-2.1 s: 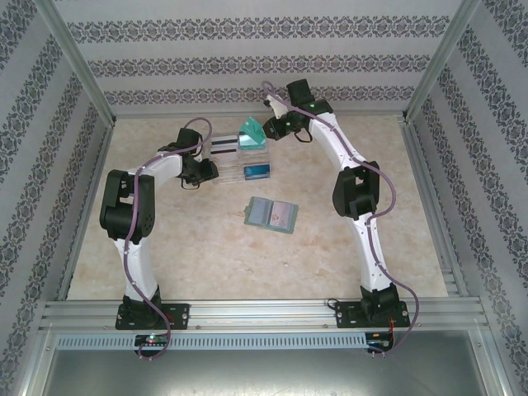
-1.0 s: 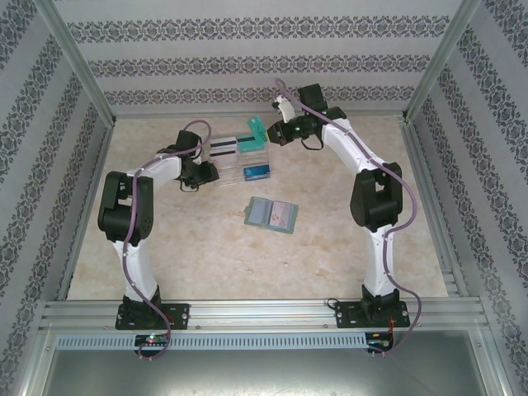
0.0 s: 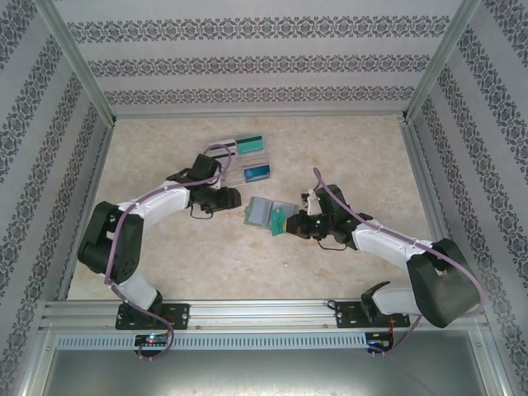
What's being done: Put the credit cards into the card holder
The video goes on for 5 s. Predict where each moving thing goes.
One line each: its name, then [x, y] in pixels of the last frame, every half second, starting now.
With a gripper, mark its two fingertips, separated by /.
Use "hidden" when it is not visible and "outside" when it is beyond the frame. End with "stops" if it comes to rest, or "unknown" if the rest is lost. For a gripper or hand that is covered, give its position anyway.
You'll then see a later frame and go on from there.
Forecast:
teal credit card: [278, 221] [277, 216] [275, 214] [275, 213] [275, 211] [273, 213] [268, 212] stops
robot's left gripper: [224, 206]/[238, 204] [239, 214]/[251, 211] [247, 213]/[254, 212] [251, 213]/[255, 213] stops
robot's right gripper: [285, 228]/[285, 228] [281, 224]/[281, 224] [280, 221]/[280, 222] [280, 220]/[280, 220] [283, 217]/[283, 218] [278, 222]/[279, 222] [271, 219]/[272, 220] [272, 218]/[281, 221] [272, 214]/[282, 217] [268, 215]/[277, 218] [265, 215]/[274, 217]

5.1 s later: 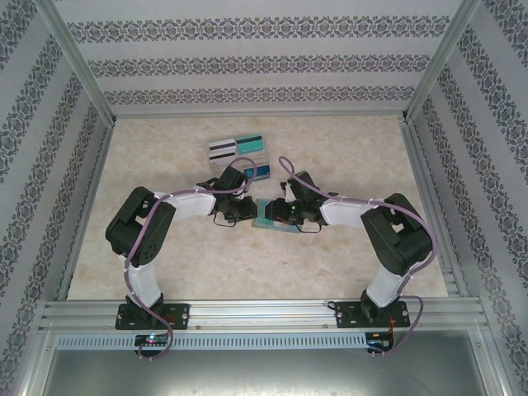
robot's right gripper: [267, 215]/[276, 217] [276, 216]/[286, 218] [293, 202]/[303, 206] [296, 211]/[306, 215] [295, 213]/[306, 217] [291, 205]/[302, 208] [291, 212]/[302, 214] [291, 207]/[302, 209] [255, 214]/[265, 213] [247, 208]/[257, 208] [257, 213]/[267, 213]

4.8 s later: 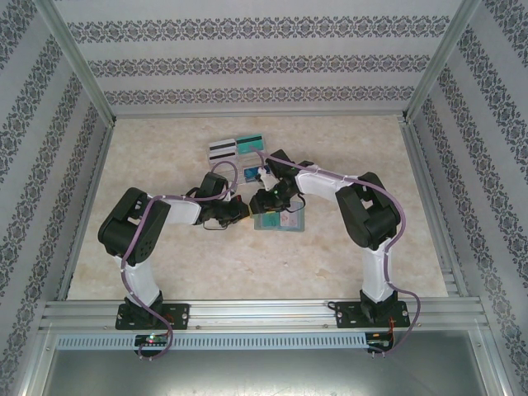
robot's left gripper: [250, 215]/[250, 215] [247, 216]/[251, 214] [240, 211]/[250, 216] [250, 211]/[259, 220] [258, 212]/[262, 217] [260, 215]/[264, 221] [262, 219]/[265, 223] [264, 225]/[264, 225] [257, 227]/[257, 227] [260, 225]/[260, 225] [253, 229]/[253, 229]

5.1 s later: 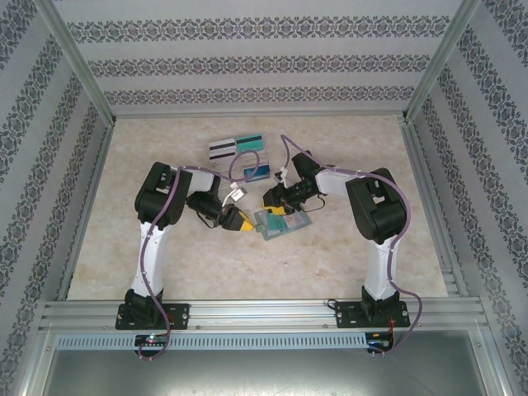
robot's left gripper: [252, 229]/[252, 229] [244, 208]/[239, 214] [233, 115]/[227, 136] [202, 110]/[226, 118] [200, 160]/[224, 155] [232, 210]/[253, 211] [258, 217]/[273, 222] [257, 221]/[271, 226] [256, 221]/[270, 226] [257, 222]/[268, 225] [261, 223]/[264, 224]
robot's right gripper: [263, 208]/[270, 212] [263, 206]/[271, 210] [263, 206]/[271, 210] [262, 207]/[270, 210] [261, 206]/[270, 209] [270, 188]/[278, 192] [304, 197]/[313, 202] [297, 206]/[308, 210] [291, 204]/[302, 209] [286, 197]/[295, 202] [281, 199]/[290, 204]

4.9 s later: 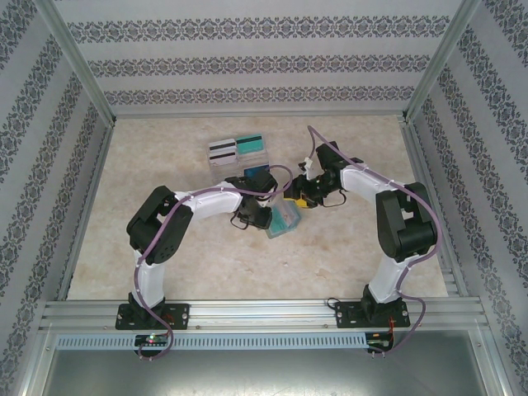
robot's left gripper: [259, 223]/[265, 225] [260, 223]/[261, 224] [263, 221]/[264, 221] [262, 223]/[267, 224] [261, 213]/[271, 214] [261, 188]/[269, 190] [269, 203]/[276, 205] [255, 224]/[262, 226] [278, 235]/[285, 236] [256, 203]/[264, 203] [271, 225]/[280, 226]
robot's right gripper: [282, 198]/[292, 204] [277, 203]/[286, 207] [268, 206]/[277, 211] [267, 213]/[276, 218] [269, 204]/[278, 209] [283, 203]/[290, 208] [292, 238]/[295, 240] [289, 213]/[292, 215] [281, 197]/[284, 198] [302, 209]/[308, 212] [296, 215]/[301, 219]

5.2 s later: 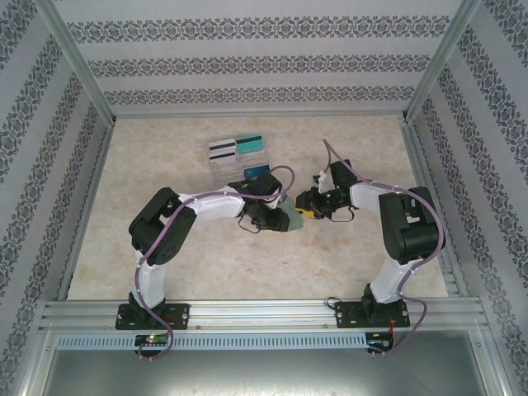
green card holder wallet: [288, 214] [290, 215] [287, 217] [284, 219] [280, 223] stops
robot's left gripper: [277, 229]/[286, 229] [272, 218]/[280, 219] [272, 201]/[279, 201] [274, 208]/[280, 208] [273, 207]/[279, 208] [260, 211]/[268, 211] [264, 221]/[271, 222] [267, 222]/[274, 222] stops
robot's right gripper: [294, 208]/[300, 212] [298, 202]/[305, 206] [293, 201]/[301, 205] [289, 206]/[296, 209] [286, 218]/[293, 220] [288, 211]/[296, 214] [289, 218]/[295, 220] [286, 218]/[291, 221] [284, 220]/[290, 222] stops

